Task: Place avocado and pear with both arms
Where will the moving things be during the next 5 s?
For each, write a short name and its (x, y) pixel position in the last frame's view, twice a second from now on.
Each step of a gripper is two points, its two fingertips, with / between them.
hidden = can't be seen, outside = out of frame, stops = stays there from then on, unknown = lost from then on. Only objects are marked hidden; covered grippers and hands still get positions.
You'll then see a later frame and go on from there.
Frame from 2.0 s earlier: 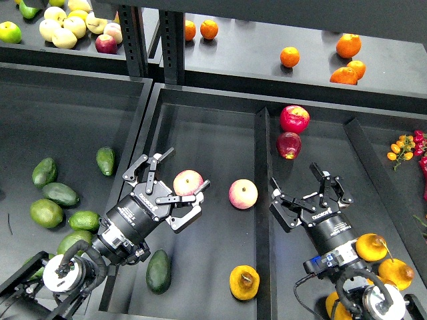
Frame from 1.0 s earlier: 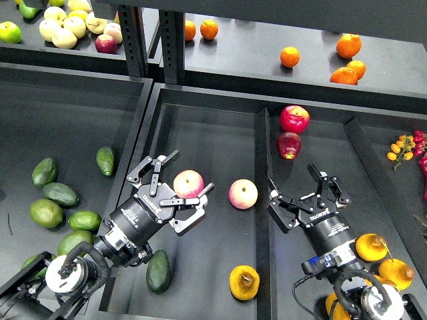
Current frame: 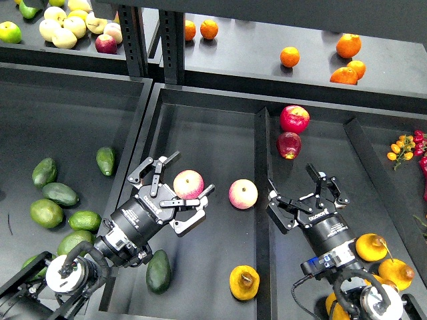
robot's left gripper: (185, 162)/(214, 193) (184, 161)/(214, 193) (186, 162)/(215, 194) (189, 165)/(208, 206) (190, 173)/(171, 208) (193, 217)/(155, 223) (180, 236)/(144, 227) (179, 246)/(145, 236) (166, 256)/(132, 250) (162, 261)/(127, 256) (160, 267)/(131, 264)
robot's right gripper: (305, 171)/(270, 183) (305, 171)/(270, 183) (303, 171)/(268, 184) (307, 165)/(272, 177) (336, 133)/(300, 140) (334, 114)/(300, 120) (334, 103)/(300, 109) stops

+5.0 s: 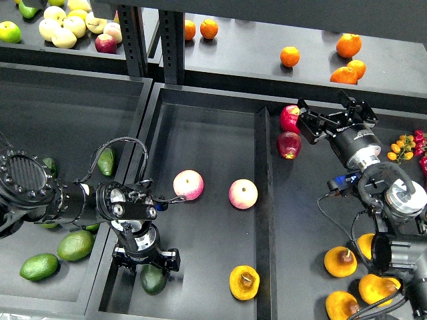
dark green avocado: (153, 277) (164, 274) (189, 240) (123, 164) (70, 187) (75, 207) (83, 219) (86, 219) stops
small bright green avocado: (84, 221) (84, 221) (84, 221) (84, 221) (84, 222) (86, 226) (77, 243) (74, 248) stops
large olive-green avocado: (75, 245) (75, 245) (75, 245) (75, 245) (76, 246) (77, 249) (68, 269) (65, 275) stops
green avocado: (39, 267) (39, 267) (39, 267) (39, 267) (39, 267) (39, 267) (32, 274) stops
robot's left gripper: (160, 267)/(131, 264) (162, 271)/(155, 272) (188, 223)/(181, 224) (109, 150)/(101, 154) (63, 184)/(54, 190) (77, 207)/(64, 215) (87, 210)/(63, 225) (82, 162)/(52, 182) (113, 106)/(103, 140) (139, 100)/(150, 137) (146, 104)/(171, 135)
robot's right gripper: (335, 100)/(300, 106) (335, 100)/(300, 106) (336, 93)/(300, 100) (336, 91)/(300, 99) (335, 92)/(299, 100) (334, 93)/(298, 101) (334, 95)/(298, 103) (331, 97)/(296, 105) (332, 117)/(298, 122) (313, 154)/(282, 161) (302, 168)/(272, 180)

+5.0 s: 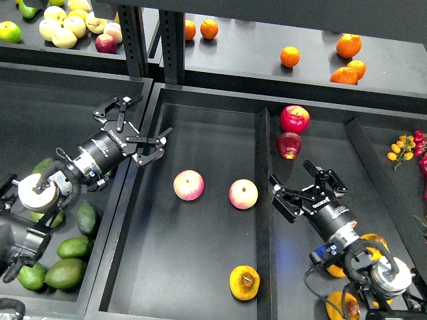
yellow pear: (244, 283) (244, 283) (244, 283) (244, 283) (242, 283) (240, 285) (239, 286) (239, 284) (237, 280) (240, 260) (285, 255)
robot's left gripper: (146, 104)/(171, 135) (126, 137)/(156, 161) (113, 143)/(144, 163) (111, 145)/(143, 166) (110, 144)/(143, 165) (109, 147)/(142, 168) (109, 150)/(141, 171) stops
robot's right gripper: (302, 168)/(272, 180) (308, 166)/(278, 182) (286, 178)/(268, 211) (264, 234)/(263, 271) (248, 249)/(250, 285) (243, 254)/(245, 289) (236, 262)/(237, 288) (234, 274)/(234, 286) (229, 277)/(229, 283) (227, 252)/(226, 258) (279, 227)/(277, 233)

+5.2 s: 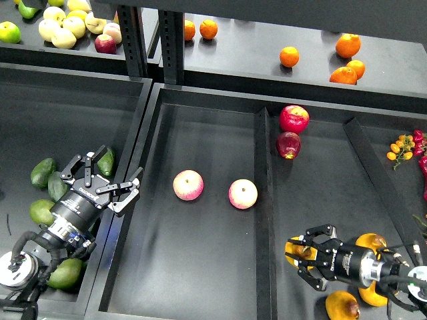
yellow pear: (301, 253) (308, 278) (314, 286) (312, 287) (311, 283) stops
robot's left gripper: (111, 153)/(144, 174) (111, 154)/(143, 175) (111, 155)/(143, 176) (111, 155)/(143, 176) (111, 155)/(143, 175) (111, 156)/(143, 177) (119, 164)/(150, 185) (126, 182)/(156, 204) (145, 190)/(173, 214) (128, 175)/(160, 190) (147, 171)/(179, 190)
robot's right gripper: (294, 242)/(293, 248) (305, 271)/(303, 278) (309, 277)/(307, 284) (309, 275)/(305, 288) (315, 268)/(308, 296) (339, 223)/(324, 252) (349, 166)/(320, 187) (324, 159)/(291, 172) (323, 172)/(289, 187) (323, 185)/(286, 201) (305, 191)/(270, 208)

